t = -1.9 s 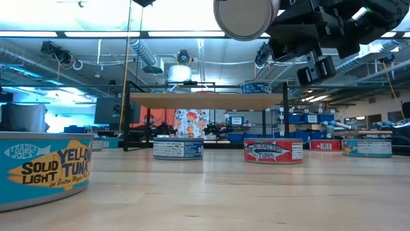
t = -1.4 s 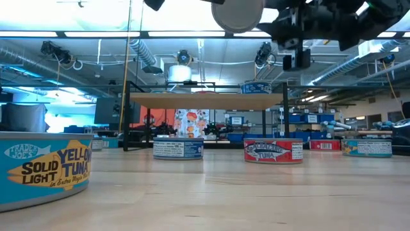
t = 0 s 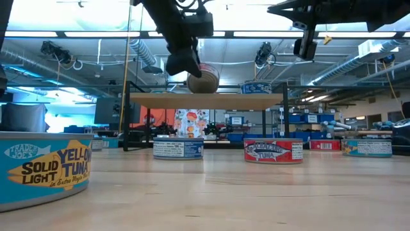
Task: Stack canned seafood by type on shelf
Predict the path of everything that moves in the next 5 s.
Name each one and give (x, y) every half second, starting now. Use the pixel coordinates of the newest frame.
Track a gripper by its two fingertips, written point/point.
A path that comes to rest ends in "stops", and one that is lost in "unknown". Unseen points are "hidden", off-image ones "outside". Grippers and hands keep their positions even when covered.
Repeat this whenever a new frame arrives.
red tuna can: (204, 79) (205, 82) (205, 85) (203, 89) stops
robot's left gripper: (199, 69)/(199, 76) (203, 73)/(203, 81) (193, 79)/(194, 87) (199, 76)/(205, 74) (199, 76)/(199, 76) (185, 90)/(185, 90) (191, 87)/(191, 87) (164, 42)/(164, 42) (132, 36)/(132, 36) (114, 59)/(114, 59) (112, 96)/(112, 96)
robot's right gripper: (267, 11)/(267, 11) (268, 11)/(268, 11) (268, 11)/(268, 11) (269, 10)/(269, 10) (272, 4)/(272, 4) (272, 4)/(272, 4) (272, 4)/(272, 4) (271, 5)/(271, 6) (261, 15)/(261, 15) (253, 17)/(253, 17) (256, 3)/(256, 4)

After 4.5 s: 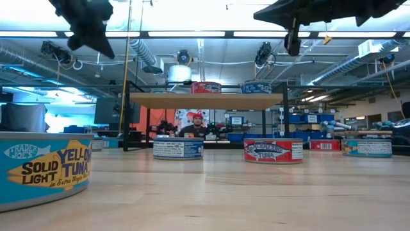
robot's left gripper: (114, 59)/(114, 59) (112, 96)/(112, 96) (93, 108)/(93, 108) (95, 123)/(95, 123) (98, 132)/(98, 132) (97, 138)/(97, 140) (99, 140)/(99, 140) (97, 135)/(97, 135) (99, 121)/(99, 121) (101, 112)/(101, 112) (92, 129)/(93, 130)
robot's right gripper: (253, 17)/(253, 17) (256, 3)/(256, 4) (255, 5)/(255, 6) (255, 5)/(255, 5) (255, 4)/(255, 5) (255, 4)/(255, 5) (254, 3)/(254, 3) stops

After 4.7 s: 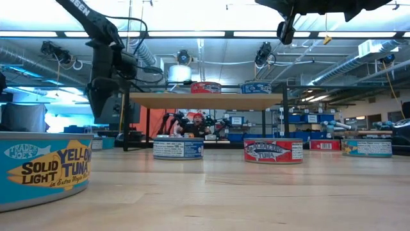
teal tuna can: (102, 143) (102, 143) (102, 143) (102, 143) (99, 140) (95, 136) (95, 116) (110, 86) (134, 65) (154, 60) (160, 75)
robot's left gripper: (96, 117)/(97, 117) (90, 133)/(91, 134) (89, 135)/(89, 136) (91, 137)/(90, 138) (95, 140)/(95, 141) (92, 131)/(92, 131) (96, 109)/(96, 109) (110, 78)/(110, 78) (134, 55)/(134, 55) (152, 49)/(152, 49) (157, 68)/(157, 68)

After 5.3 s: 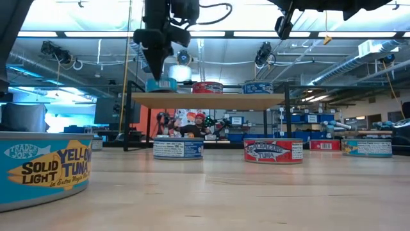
robot's left gripper: (157, 79)/(157, 79) (153, 80)/(153, 80) (153, 80)/(153, 80) (152, 80)/(152, 80) (158, 71)/(157, 70) (161, 63)/(161, 63) (154, 80)/(154, 80) (160, 80)/(160, 80) (167, 82)/(167, 82) (170, 88)/(170, 88) (184, 63)/(184, 63)

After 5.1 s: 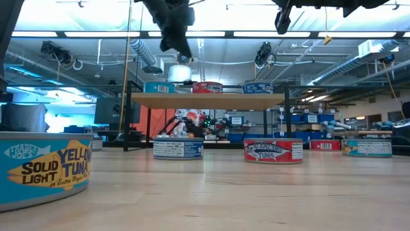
blue can with white label panel: (88, 144) (88, 144) (88, 144) (88, 144) (88, 144) (88, 144) (88, 144) (95, 135) (102, 134) stops
robot's left gripper: (190, 57)/(190, 57) (217, 32)/(217, 32) (196, 17)/(196, 17) (172, 31)/(172, 31) (96, 87)/(96, 87) (88, 125)/(88, 125) (92, 129)/(92, 129) (88, 146)/(88, 146) (105, 125)/(105, 125) (129, 64)/(129, 64) (102, 67)/(98, 65)
robot's right gripper: outside outside outside/(246, 3) (253, 3)/(253, 4) (248, 13)/(248, 14) (234, 31)/(234, 32) (220, 17)/(220, 18) (220, 16)/(220, 17) (219, 3)/(219, 4) (221, 1)/(221, 2) (221, 8)/(221, 10)

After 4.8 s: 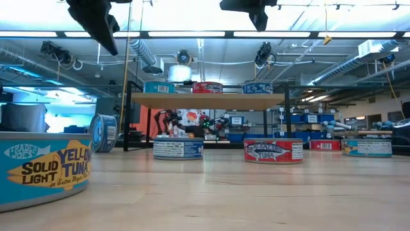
red tuna can: (208, 89) (208, 89) (208, 89) (208, 89) (208, 89) (208, 89) (212, 88) (215, 86) stops
blue can with white label panel: (103, 133) (98, 134) (92, 134) (91, 134) (92, 134) (93, 134) (88, 133) (81, 133) (89, 134) (98, 134) (95, 134)
robot's left gripper: (116, 55)/(114, 53) (100, 80)/(101, 80) (98, 111)/(99, 111) (106, 106)/(106, 106) (90, 107)/(90, 107) (97, 120)/(97, 120) (100, 120)/(100, 120) (100, 103)/(100, 103) (98, 87)/(109, 83) (88, 100)/(107, 100) (89, 109)/(108, 111)

